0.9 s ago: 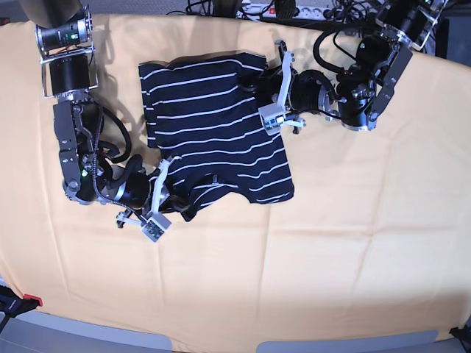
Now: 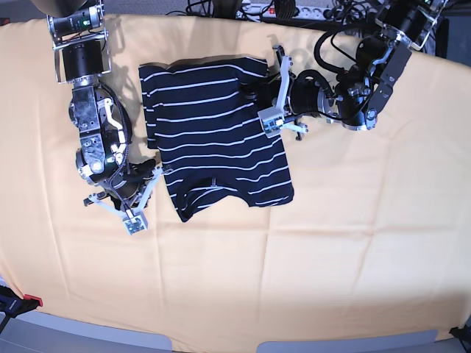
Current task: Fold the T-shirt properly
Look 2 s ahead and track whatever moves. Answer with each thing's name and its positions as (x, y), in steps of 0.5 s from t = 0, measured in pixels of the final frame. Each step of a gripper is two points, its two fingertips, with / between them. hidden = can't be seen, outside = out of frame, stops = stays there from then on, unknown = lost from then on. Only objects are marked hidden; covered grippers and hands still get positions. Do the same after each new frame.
robot's left gripper: (245, 98)/(245, 97) (273, 143)/(273, 143) (290, 143)/(290, 142) (337, 133)/(336, 133) (386, 86)/(385, 86)
robot's right gripper: (153, 208)/(152, 208) (92, 230)/(91, 230) (39, 195)/(38, 196) outside outside

